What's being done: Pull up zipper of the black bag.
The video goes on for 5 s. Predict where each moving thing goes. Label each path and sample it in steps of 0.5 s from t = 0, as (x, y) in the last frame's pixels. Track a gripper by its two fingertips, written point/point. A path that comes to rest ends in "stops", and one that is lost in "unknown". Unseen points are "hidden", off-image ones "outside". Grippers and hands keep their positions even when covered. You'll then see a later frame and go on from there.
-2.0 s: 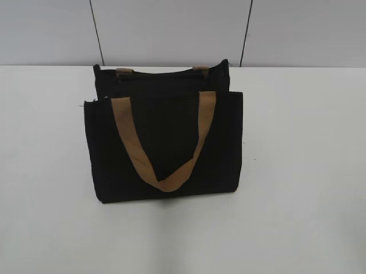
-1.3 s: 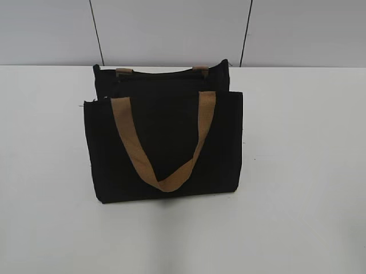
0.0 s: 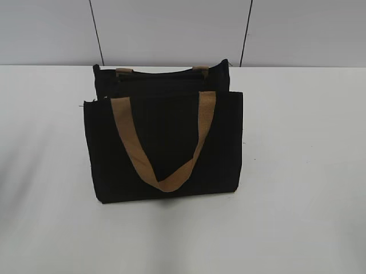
robot's left gripper: outside (72, 130)/(83, 138) (110, 129)/(115, 136) (114, 131)/(115, 131) (84, 93)/(84, 94) (65, 66)/(65, 66) (64, 63)/(64, 64) (62, 57)/(62, 57) (63, 57)/(64, 58) (63, 47)/(64, 48) (64, 45)/(65, 46)
robot's right gripper: outside outside outside outside outside outside outside outside (266, 84)/(315, 73) (93, 69)/(131, 69) (73, 85)/(96, 86)

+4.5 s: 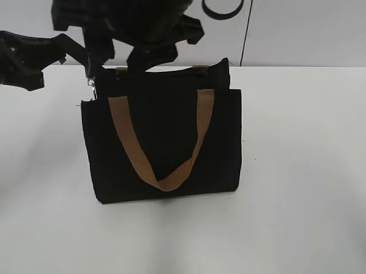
black tote bag with tan handles: (162, 133) (162, 133) (162, 133) (160, 135) (157, 138) (154, 140) (154, 139) (152, 136) (152, 134) (153, 140) (153, 140)
robot's left gripper: (63, 47)/(64, 47) (64, 45)/(65, 45) (65, 45)/(65, 45) (63, 49)/(64, 49) (66, 88)/(66, 88) (56, 103)/(56, 103) (49, 104)/(49, 105) (41, 104)/(41, 104) (44, 112)/(45, 112) (28, 105)/(55, 114) outside/(20, 58)
robot's right gripper: (90, 69)/(128, 70) (74, 85)/(97, 86) (80, 88)/(98, 89) (91, 91)/(91, 91) (90, 77)/(90, 77) (102, 67)/(102, 67) (142, 74)/(142, 74) (191, 68)/(191, 68) (209, 58)/(209, 58) (206, 38)/(232, 24) (244, 45)/(274, 26)

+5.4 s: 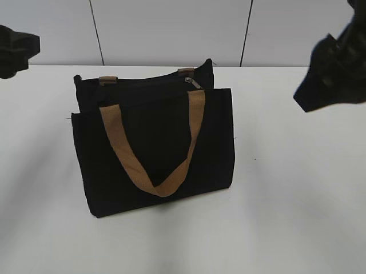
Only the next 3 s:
robot's left gripper: (13, 42)/(41, 49) outside/(29, 117) outside outside stops
robot's right gripper: (306, 103)/(338, 78) (342, 125)/outside outside outside stops

